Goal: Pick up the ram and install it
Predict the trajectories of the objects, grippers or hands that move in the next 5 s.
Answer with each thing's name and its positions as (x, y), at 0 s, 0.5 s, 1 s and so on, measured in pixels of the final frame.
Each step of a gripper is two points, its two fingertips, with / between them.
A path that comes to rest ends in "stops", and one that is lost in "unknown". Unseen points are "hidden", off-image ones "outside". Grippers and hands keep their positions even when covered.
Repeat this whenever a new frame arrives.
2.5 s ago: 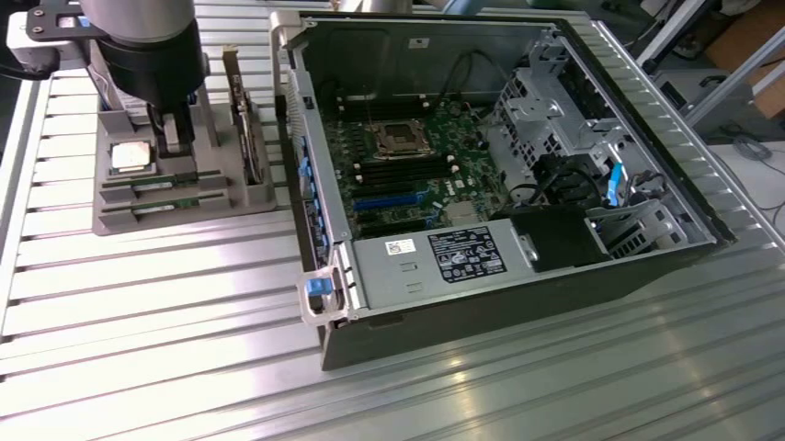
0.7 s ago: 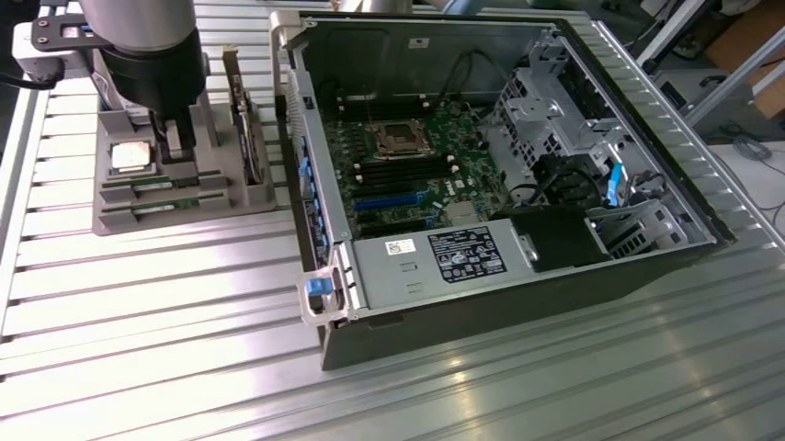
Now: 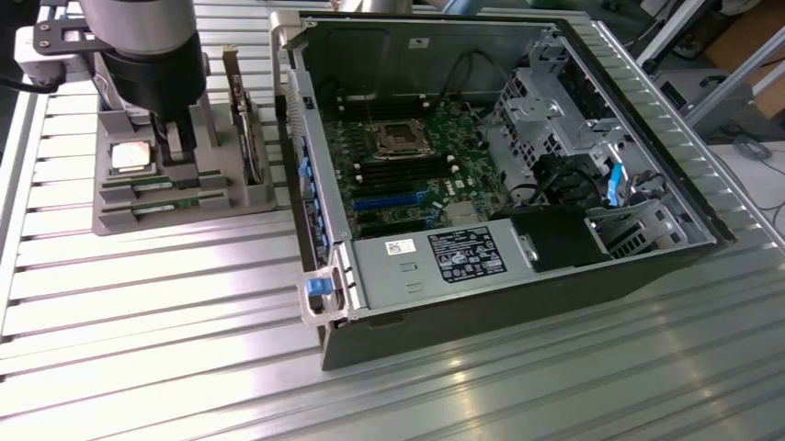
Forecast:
gripper: (185, 163)/(189, 184) (186, 164)/(189, 186) (187, 167)/(190, 188) (187, 169)/(191, 190) (188, 171)/(192, 192) (189, 173)/(193, 194) (184, 175)/(188, 196) (179, 177)/(183, 198) (175, 178)/(178, 200) stops

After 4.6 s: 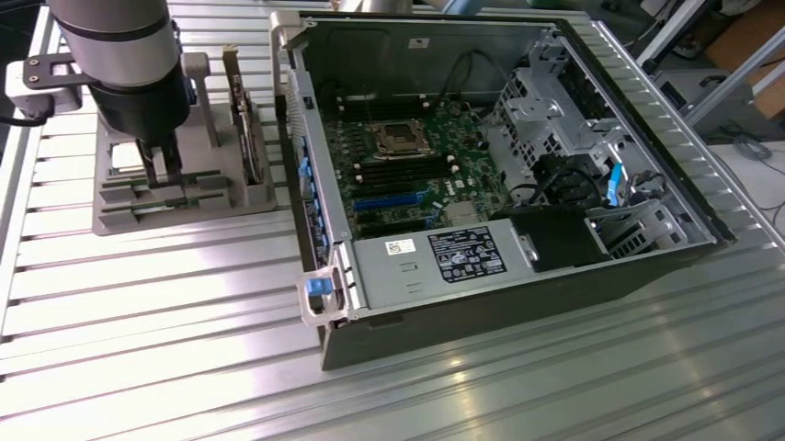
gripper: (173, 181)/(176, 202) (172, 183)/(175, 204) (171, 186)/(174, 207) (169, 188)/(172, 210) (169, 190)/(172, 211) (169, 191)/(173, 212) (178, 190)/(181, 211) (171, 191)/(175, 212) (171, 191)/(174, 212) (173, 201)/(173, 203) (173, 201)/(173, 203)

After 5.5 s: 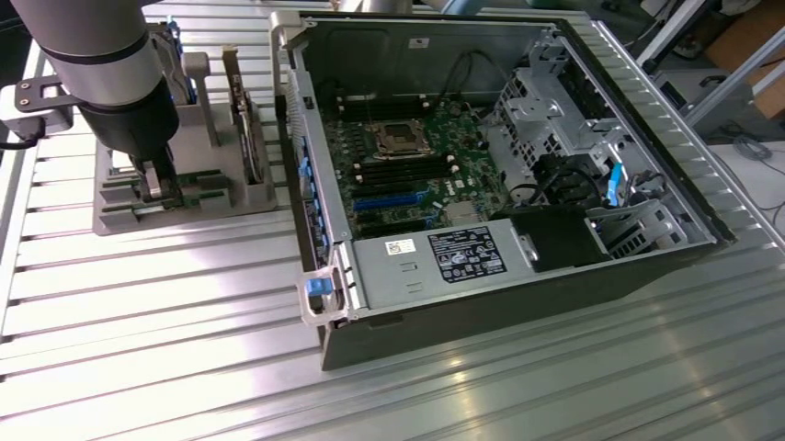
green RAM stick: (164, 203) (164, 202) (163, 201) (162, 200) (161, 198) (161, 196) (159, 192) (158, 190) (157, 188) stops
gripper: (173, 201)/(173, 203) (173, 201)/(173, 203) (172, 199)/(172, 202) (171, 197)/(171, 199) (170, 195)/(170, 197) (169, 192)/(169, 194) (167, 189)/(168, 191) (166, 185)/(166, 187) (165, 182)/(165, 184) stops

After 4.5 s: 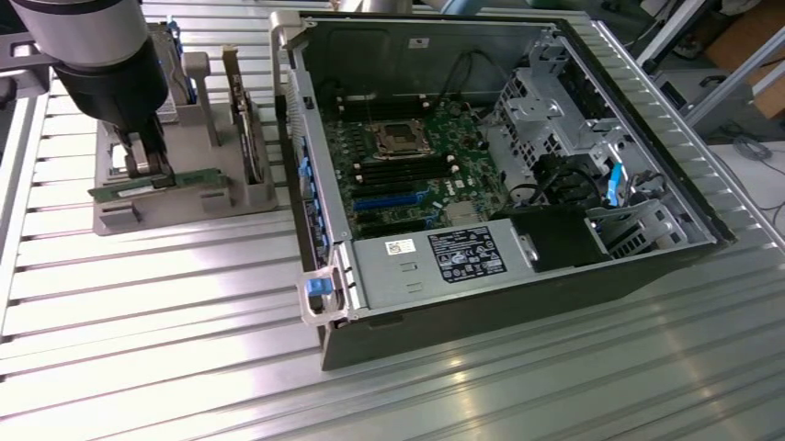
green RAM stick: (156, 186) (153, 184) (151, 179) (149, 176) (148, 173) (148, 171) (147, 168) stops
gripper: (164, 180)/(164, 182) (163, 177)/(163, 179) (161, 173)/(162, 176) (160, 169)/(160, 172) (159, 167)/(159, 170) (158, 165)/(158, 167) (157, 163)/(157, 165) stops

